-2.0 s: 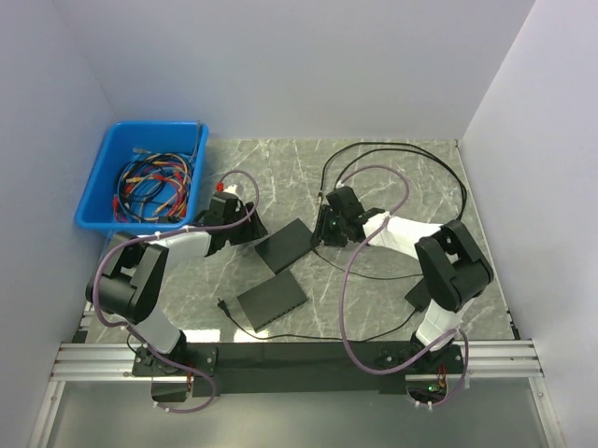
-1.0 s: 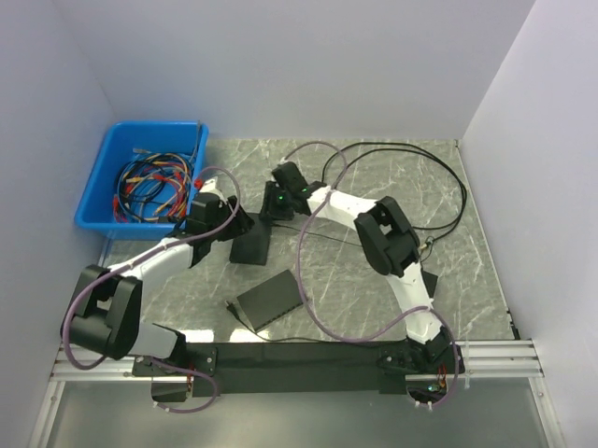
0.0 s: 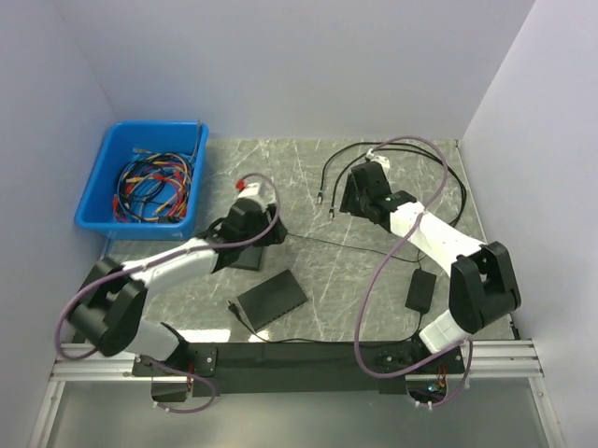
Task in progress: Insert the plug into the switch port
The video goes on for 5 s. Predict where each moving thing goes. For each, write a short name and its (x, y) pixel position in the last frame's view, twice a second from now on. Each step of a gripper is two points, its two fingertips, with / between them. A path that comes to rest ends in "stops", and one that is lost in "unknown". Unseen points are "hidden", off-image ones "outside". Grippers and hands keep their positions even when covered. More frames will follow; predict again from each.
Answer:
black ethernet cable: (421, 154) (421, 154) (421, 154) (421, 153) (419, 156) (406, 168) (386, 185) (369, 202) (366, 204) stops
robot's left gripper: (268, 232)/(286, 230) (310, 207)/(326, 209) (317, 215)/(332, 219) (323, 215)/(333, 218) (329, 216)/(329, 216) (316, 214)/(316, 214) (278, 255)/(278, 255) (260, 297)/(260, 297) (257, 307)/(257, 307) (255, 310)/(255, 310) (251, 313)/(252, 314)
robot's right gripper: (344, 206)/(361, 209) (379, 220)/(398, 228) (375, 232)/(393, 239) (372, 234)/(391, 241) (371, 234)/(390, 241) (347, 235)/(363, 230) (293, 296)/(305, 274) (284, 300)/(299, 278) (276, 310)/(288, 285) (263, 333)/(271, 304) (251, 322)/(258, 295)

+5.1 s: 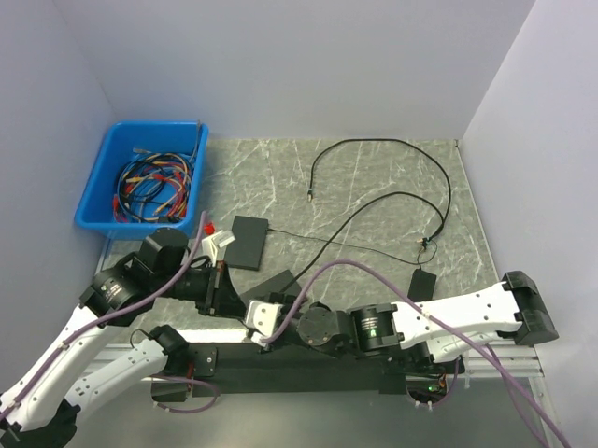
black ethernet cable: (364, 206) (366, 210) (364, 218) (365, 215) (376, 208) (376, 208) (376, 208) (376, 208) (377, 206) stops
robot's left gripper: (251, 314)/(251, 314) (249, 314)/(249, 314) (239, 295)/(249, 297) (253, 270)/(258, 272) (275, 259)/(285, 261) (263, 244)/(272, 246) (273, 250)/(281, 251) (280, 257)/(286, 258) (287, 257)/(288, 257) stops
robot's right gripper: (248, 325)/(254, 299) (250, 319)/(251, 311) (256, 314)/(258, 309) (273, 285)/(275, 282) (279, 276)/(281, 273) (284, 276)/(286, 273) (281, 276)/(283, 273) (281, 273)/(283, 270) (282, 269)/(284, 266) (289, 265)/(297, 258) (286, 271)/(291, 266)

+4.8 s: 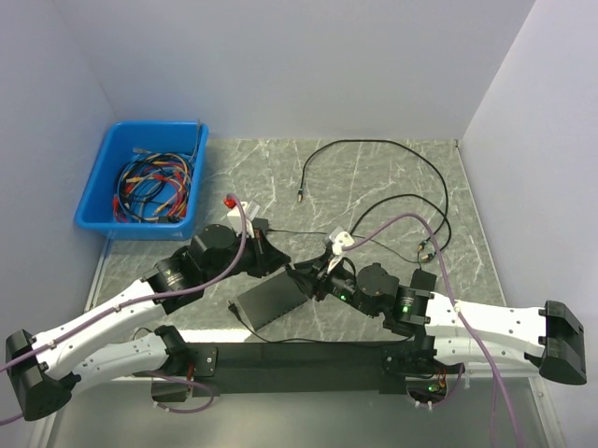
large black network switch: (272, 300) (272, 300) (272, 300) (272, 300) (272, 300) (272, 300) (272, 300) (272, 300) (272, 300) (264, 300) (249, 305)
black ethernet cable: (377, 203) (377, 203) (377, 203) (377, 203) (377, 203) (377, 203) (380, 204) (386, 205) (387, 216) (385, 225) (381, 223)
robot's left gripper: (288, 257)/(288, 257) (288, 257)/(289, 257) (287, 254)/(288, 254) (289, 253)/(289, 253) (289, 252)/(290, 252) (290, 252)/(291, 252) (286, 252)/(297, 253) (264, 268)/(286, 267) (247, 304)/(268, 299) (250, 318)/(274, 311) (257, 306)/(280, 299)
robot's right gripper: (288, 271)/(293, 265) (285, 271)/(289, 267) (283, 271)/(290, 265) (284, 271)/(289, 266) (287, 269)/(294, 262) (288, 267)/(291, 264) (291, 266)/(293, 265) (316, 273)/(318, 272) (311, 303)/(313, 302) (298, 302)/(301, 301) (280, 278)/(283, 277)

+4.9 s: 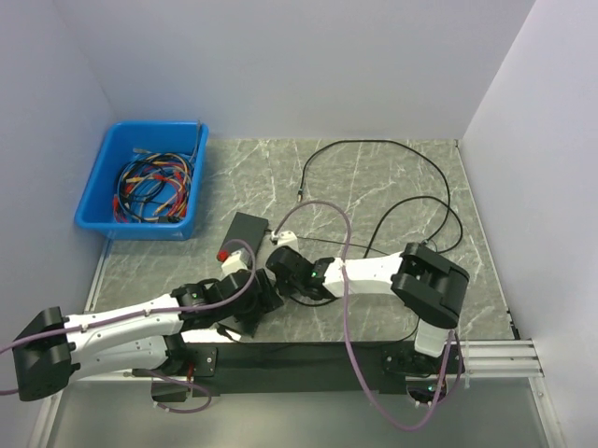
robot's left gripper: (258, 309)/(281, 302) (239, 278)/(262, 269) (235, 284)/(255, 274) (240, 281)/(259, 273) (244, 278)/(261, 271) (245, 277)/(262, 270) (247, 276)/(263, 270) (247, 276)/(263, 270) (247, 276)/(263, 269) (240, 277)/(259, 268) (236, 277)/(257, 267)
robot's right gripper: (280, 284)/(282, 283) (301, 267)/(304, 267) (296, 304)/(298, 302) (284, 307)/(286, 306) (284, 310)/(285, 309) (283, 310)/(285, 308) (284, 307)/(286, 305) (284, 307)/(286, 305) (284, 307)/(286, 305) (281, 304)/(283, 302) (280, 303)/(282, 301)

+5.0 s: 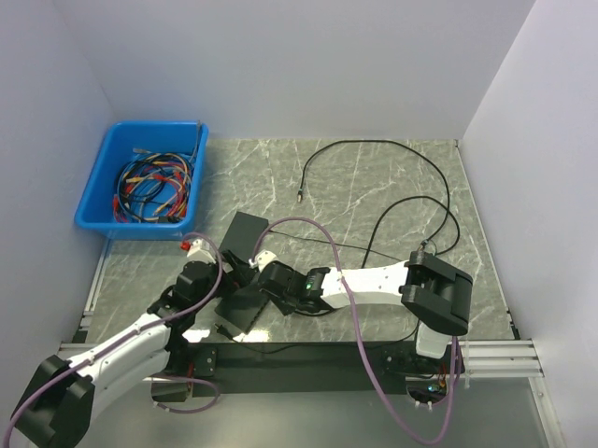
small black network switch: (243, 239) (243, 239) (243, 239) (243, 239) (243, 237) (244, 235) (244, 234) (245, 231) (246, 227) (247, 216) (242, 207)
large black network switch: (245, 301) (247, 299) (249, 297) (253, 295) (256, 292) (258, 289) (258, 288) (259, 285) (260, 278) (261, 262) (259, 244)
black ethernet cable: (375, 233) (375, 232) (375, 230) (377, 228) (378, 226) (378, 226) (379, 226) (379, 224) (381, 223) (387, 219) (399, 204)
thin black power cord: (347, 245) (347, 245) (347, 244) (347, 242) (347, 240) (347, 238) (347, 237) (347, 235) (348, 232) (350, 228) (349, 224)
robot's left gripper: (236, 277)/(257, 267) (240, 276)/(255, 269) (245, 273)/(256, 269) (252, 271)/(263, 268) (254, 268)/(265, 265) (256, 265)/(266, 263) (257, 264)/(267, 262) (257, 262)/(267, 261) (257, 258)/(267, 256) (255, 242)/(266, 239) (251, 223)/(261, 219)
robot's right gripper: (280, 303)/(282, 301) (282, 302)/(283, 300) (284, 302)/(285, 300) (289, 299)/(290, 297) (290, 295)/(292, 293) (291, 290)/(293, 289) (291, 288)/(293, 286) (291, 285)/(293, 283) (292, 280)/(294, 278) (290, 261)/(292, 260) (285, 239)/(286, 237)

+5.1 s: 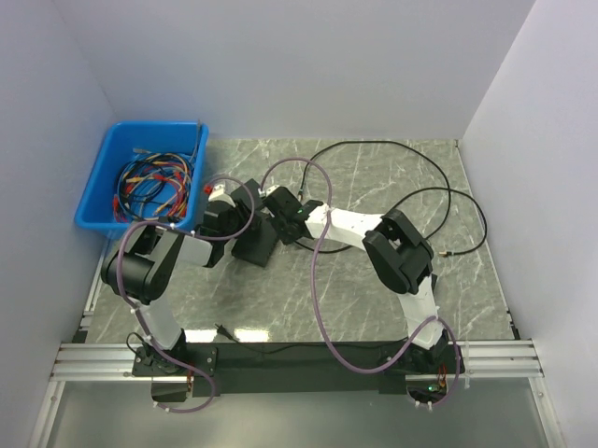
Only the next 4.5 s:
large black network switch: (258, 239) (268, 256) (272, 264) stops
black ethernet cable: (403, 146) (403, 146) (403, 146) (403, 146) (403, 146) (403, 146) (403, 146) (403, 145) (398, 147) (390, 154)
robot's left gripper: (251, 222)/(261, 219) (247, 232)/(257, 228) (252, 243)/(264, 239) (255, 232)/(272, 229) (271, 201)/(298, 203) (282, 198)/(304, 204) (286, 197)/(301, 201) (292, 196)/(298, 198) (290, 198)/(291, 198) (277, 207)/(277, 207)
robot's right gripper: (285, 238)/(287, 237) (277, 237)/(288, 231) (273, 237)/(289, 229) (322, 220)/(341, 219) (338, 219)/(355, 220) (346, 219)/(360, 222) (345, 221)/(358, 223) (344, 223)/(356, 225) (343, 224)/(356, 226) (331, 223)/(342, 224)

